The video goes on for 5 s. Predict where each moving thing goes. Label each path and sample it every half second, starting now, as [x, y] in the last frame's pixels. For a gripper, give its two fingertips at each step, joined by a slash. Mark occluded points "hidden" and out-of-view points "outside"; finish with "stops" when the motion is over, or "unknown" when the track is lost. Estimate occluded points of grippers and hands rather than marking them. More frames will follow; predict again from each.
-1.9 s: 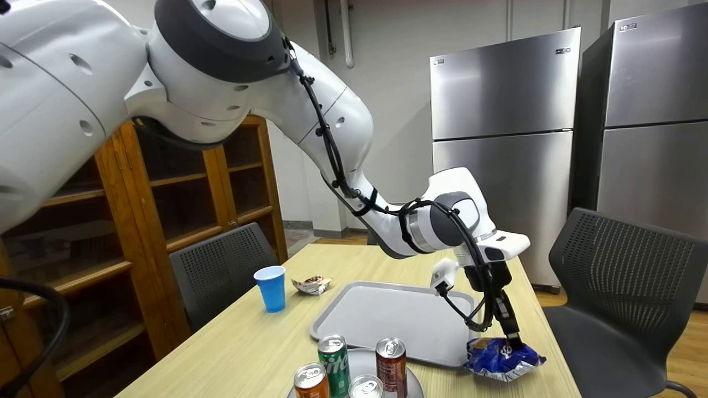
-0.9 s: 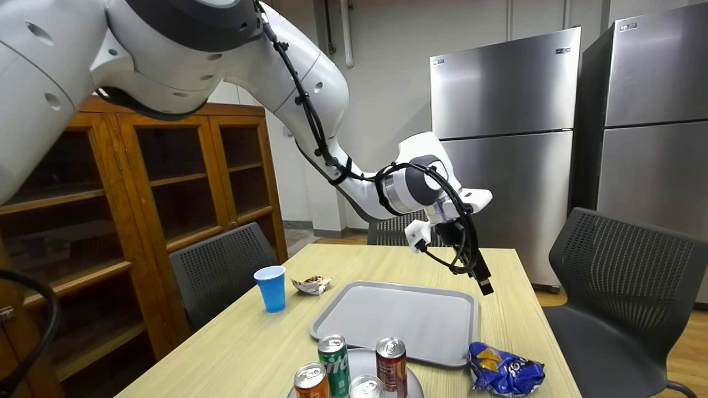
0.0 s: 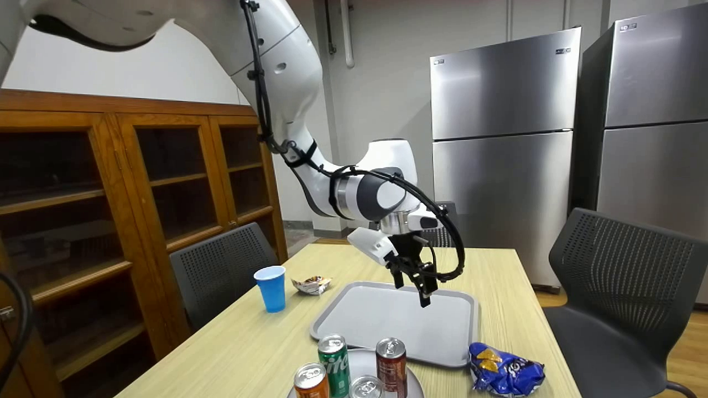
gripper: [427, 304]/[401, 288] [412, 321]/[382, 304] [408, 337]/[374, 320] [404, 356]/[368, 336] [396, 366]/[361, 345] [397, 373]/[361, 351] [404, 374]/[370, 353] [416, 366]/[381, 347] stops

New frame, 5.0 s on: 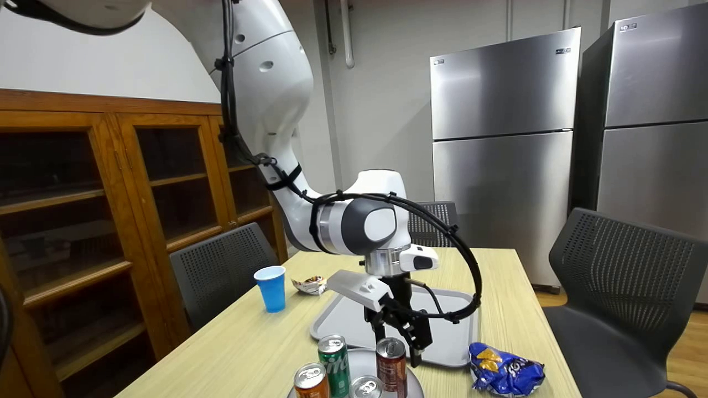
dark red soda can: [392, 369] [391, 369] [391, 369] [389, 365] [384, 338] [374, 308] [368, 290] [364, 281] stops
gripper: [417, 364]/[382, 346] [413, 364]/[379, 346] [407, 366]/[383, 354] [406, 363]/[382, 351] [400, 334]/[377, 325] [387, 302]/[366, 296] [379, 282]/[360, 278] [376, 275]/[358, 272] [373, 274]/[355, 272] [374, 276]/[357, 275] [377, 271]/[353, 269]

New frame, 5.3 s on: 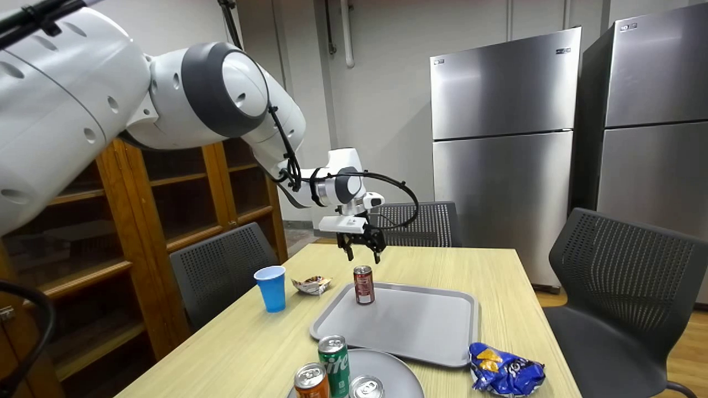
gripper: [378, 262]/[353, 260] [375, 249]/[349, 248] [370, 246]/[343, 245] [366, 251]/[337, 250] [361, 265]/[331, 263] [361, 285]/[328, 283] [355, 310]/[322, 306] [351, 335]/[317, 327] [347, 352]/[312, 343] stops

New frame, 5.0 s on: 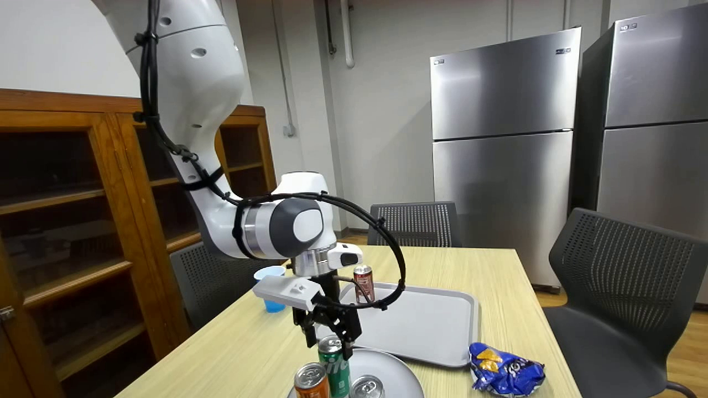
green soda can: [334, 366] [334, 366] [335, 365] [341, 354] [355, 330] [372, 314] [387, 300] [395, 295] [399, 290] stops
gripper: [348, 356]/[313, 346] [349, 354]/[314, 344] [344, 355]/[320, 348] [351, 345]/[327, 340] [363, 317]/[340, 314] [380, 299]/[358, 296] [397, 292]/[376, 289] [405, 286]/[385, 283] [408, 283]/[389, 280] [410, 280]/[392, 277] [413, 277]/[390, 273]

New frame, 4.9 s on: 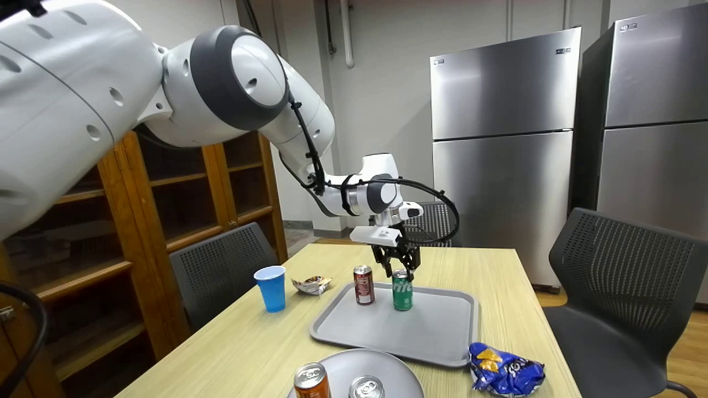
gripper: [411, 280]/[391, 277] [415, 267]/[388, 263] [413, 258]/[386, 255] [412, 257]/[382, 255] [404, 262]/[374, 260] [389, 272]/[357, 270] [376, 286]/[341, 285] [362, 311]/[326, 308] [347, 345]/[311, 338] [335, 371]/[299, 360] [328, 388]/[293, 374]

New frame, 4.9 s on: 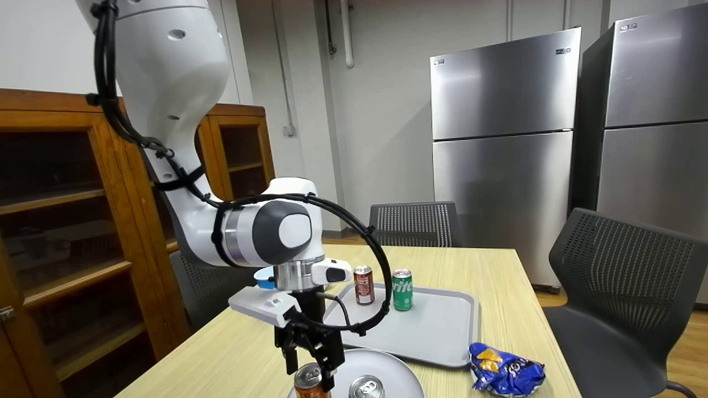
orange soda can: [314, 394] [315, 395] [316, 394] [326, 372] [337, 338] [348, 314] [353, 307] [358, 305] [360, 307] stops
gripper: [329, 386]/[293, 372] [322, 396]/[296, 384] [322, 394]/[299, 384] [331, 367]/[306, 361] [343, 332]/[319, 328] [354, 308]/[331, 306] [360, 301]/[339, 300] [364, 300]/[344, 299] [370, 293]/[341, 292] [374, 284]/[344, 284] [381, 287]/[349, 286]

